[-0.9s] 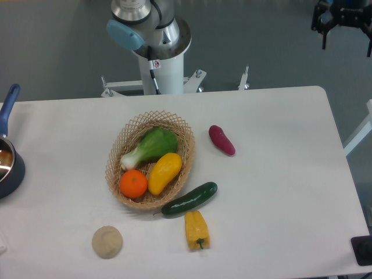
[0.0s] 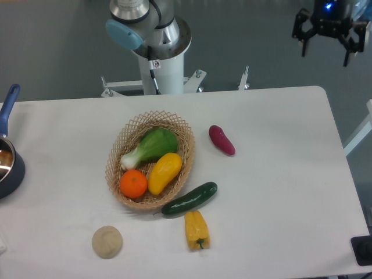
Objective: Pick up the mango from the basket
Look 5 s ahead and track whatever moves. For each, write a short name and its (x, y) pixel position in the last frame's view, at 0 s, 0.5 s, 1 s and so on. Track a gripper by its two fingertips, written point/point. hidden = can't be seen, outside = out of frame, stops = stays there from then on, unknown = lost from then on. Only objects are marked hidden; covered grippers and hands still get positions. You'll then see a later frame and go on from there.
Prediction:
gripper: (344, 64)/(305, 56) (322, 82)/(285, 72) (293, 104)/(257, 96) (265, 129)/(229, 127) (225, 141)/(190, 135) (201, 157)/(172, 143) (187, 171)/(160, 155) (177, 172)/(153, 154) (176, 175)/(153, 157) stops

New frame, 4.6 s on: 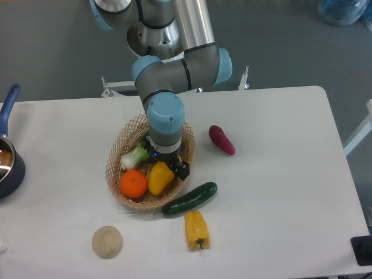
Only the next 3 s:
yellow mango: (164, 173) (164, 174) (163, 174) (179, 170) (218, 159) (257, 147) (288, 135)
gripper: (176, 177)/(154, 158) (176, 177)/(154, 159) (172, 174)/(158, 163) (172, 172)/(163, 165) (196, 159)/(184, 153) (281, 141)/(266, 139) (296, 135)/(281, 132)

